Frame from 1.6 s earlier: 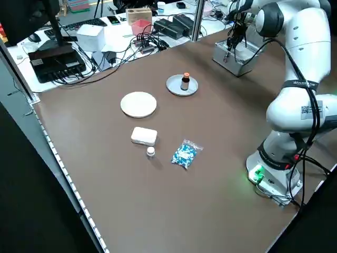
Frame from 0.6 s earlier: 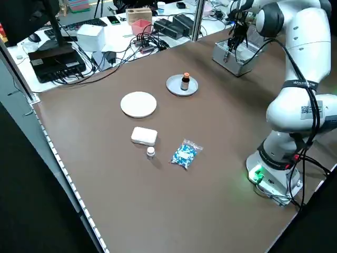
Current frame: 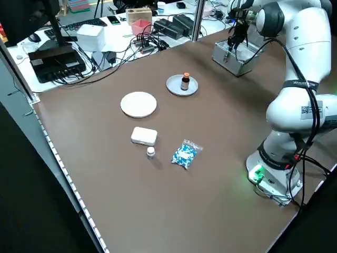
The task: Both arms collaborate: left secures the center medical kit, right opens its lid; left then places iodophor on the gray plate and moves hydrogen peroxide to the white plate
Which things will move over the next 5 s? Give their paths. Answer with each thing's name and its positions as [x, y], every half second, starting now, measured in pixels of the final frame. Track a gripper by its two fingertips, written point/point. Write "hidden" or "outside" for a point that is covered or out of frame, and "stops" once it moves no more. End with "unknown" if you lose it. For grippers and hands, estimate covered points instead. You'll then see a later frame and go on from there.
small white bottle with teal label: hidden hidden hidden hidden hidden hidden hidden [227, 33] [217, 31] [207, 30] hidden
black two-finger gripper: [229, 49]/[235, 50] [229, 49]/[235, 50] [230, 49]/[235, 51] [230, 49]/[235, 51] [230, 49]/[234, 51] [230, 45]/[234, 48] [230, 39]/[234, 43] [229, 34]/[233, 38] [220, 31]/[224, 34] [210, 28]/[215, 31] [195, 31]/[200, 34]

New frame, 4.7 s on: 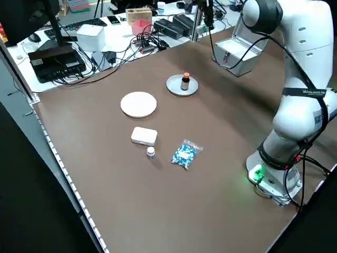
black two-finger gripper: [206, 26]/[211, 30] [186, 35]/[191, 38] [165, 43]/[170, 47] [148, 55]/[152, 60] [137, 75]/[142, 80] [135, 89]/[141, 94] [135, 94]/[142, 99] [135, 96]/[143, 101] [135, 96]/[144, 101] [133, 88]/[142, 94] [140, 76]/[148, 82]

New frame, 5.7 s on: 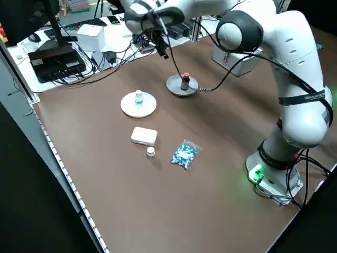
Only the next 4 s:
black two-finger gripper: [161, 55]/[167, 58] [171, 43]/[178, 44] [181, 32]/[189, 29] [187, 23]/[197, 19] [187, 20]/[199, 18] [188, 20]/[200, 18] [188, 18]/[201, 17] [189, 14]/[203, 12] [190, 10]/[205, 7]

